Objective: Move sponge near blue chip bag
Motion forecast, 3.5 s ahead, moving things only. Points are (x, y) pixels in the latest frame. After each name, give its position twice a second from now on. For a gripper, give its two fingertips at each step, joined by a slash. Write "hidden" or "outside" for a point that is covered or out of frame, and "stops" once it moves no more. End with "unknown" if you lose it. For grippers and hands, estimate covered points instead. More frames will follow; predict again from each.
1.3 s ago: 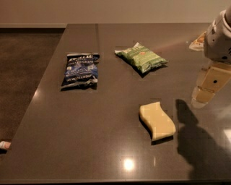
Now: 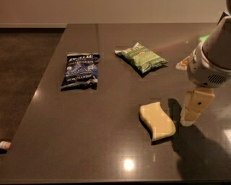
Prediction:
yellow sponge: (157, 121) (157, 121) (157, 121) (156, 121) (153, 122) (142, 111) (125, 98) (110, 90)
robot gripper: (186, 124)/(177, 67) (181, 136)/(170, 80) (178, 146)/(164, 91) (171, 148)/(157, 97) (161, 140)/(152, 104) (149, 125)/(142, 97) (132, 109)/(127, 88) (117, 100)/(112, 82)

